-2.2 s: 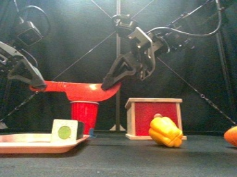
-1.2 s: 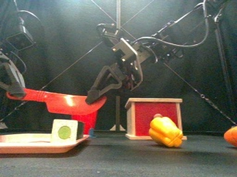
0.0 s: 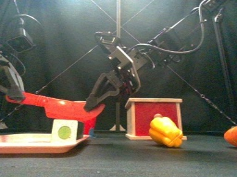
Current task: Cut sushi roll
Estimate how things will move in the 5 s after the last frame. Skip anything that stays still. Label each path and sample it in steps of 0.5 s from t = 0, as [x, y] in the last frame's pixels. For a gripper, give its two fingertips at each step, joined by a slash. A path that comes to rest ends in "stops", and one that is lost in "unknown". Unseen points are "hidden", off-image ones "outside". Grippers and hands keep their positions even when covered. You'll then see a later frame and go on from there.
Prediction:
red plastic knife: [57, 107] [56, 109] [56, 109] [56, 110] [61, 107] [64, 96] [60, 101] [58, 105] [57, 107] [56, 108] [55, 109]
left gripper: [19, 101]/[22, 98] [17, 106]/[20, 103] [17, 107]/[20, 104] [17, 108]/[20, 105] [22, 104]/[25, 102] [28, 95]/[31, 92] [22, 99]/[25, 97] [19, 102]/[22, 100] [18, 104]/[21, 101] [17, 105]/[20, 102] [15, 106]/[18, 104]
right gripper: [86, 110]/[88, 107] [86, 110]/[88, 108] [86, 110]/[88, 108] [87, 110]/[88, 108] [91, 110]/[93, 107] [93, 97]/[94, 95] [90, 102]/[92, 100] [89, 106]/[90, 103] [88, 109]/[90, 107] [87, 110]/[89, 108] [86, 110]/[88, 107]

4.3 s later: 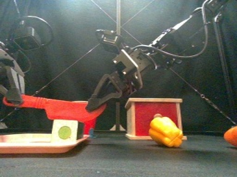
left gripper: [17, 104]/[20, 101] [16, 106]/[19, 103] [14, 107]/[17, 104] [14, 107]/[17, 105] [14, 107]/[17, 105] [15, 107]/[17, 105] [15, 107]/[18, 105] [17, 106]/[20, 103] [20, 103]/[23, 101] stops

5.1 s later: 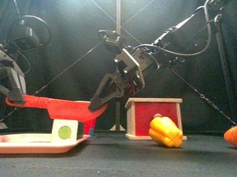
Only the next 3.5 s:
red plastic knife: [59, 107] [59, 107] [56, 109] [54, 110] [53, 114] [54, 124] [51, 127] [57, 128]
toy sushi roll with green centre: [67, 131] [67, 131] [67, 131] [67, 131] [67, 131] [67, 131] [73, 132] [74, 132]
light wooden tray: [39, 143] [39, 143] [39, 143] [39, 143] [39, 143] [39, 143] [44, 143] [45, 143]
left gripper: [19, 103]/[22, 101] [19, 103]/[22, 101] [16, 106]/[19, 104] [14, 108]/[17, 106] [13, 112]/[16, 109] [12, 122]/[16, 119] [9, 125]/[12, 122] [19, 126]/[22, 123]
right gripper: [90, 110]/[92, 108] [90, 110]/[92, 108] [88, 111]/[90, 108] [87, 112]/[89, 109] [86, 115]/[88, 112] [88, 125]/[90, 122] [85, 130]/[87, 128] [86, 130]/[87, 128]

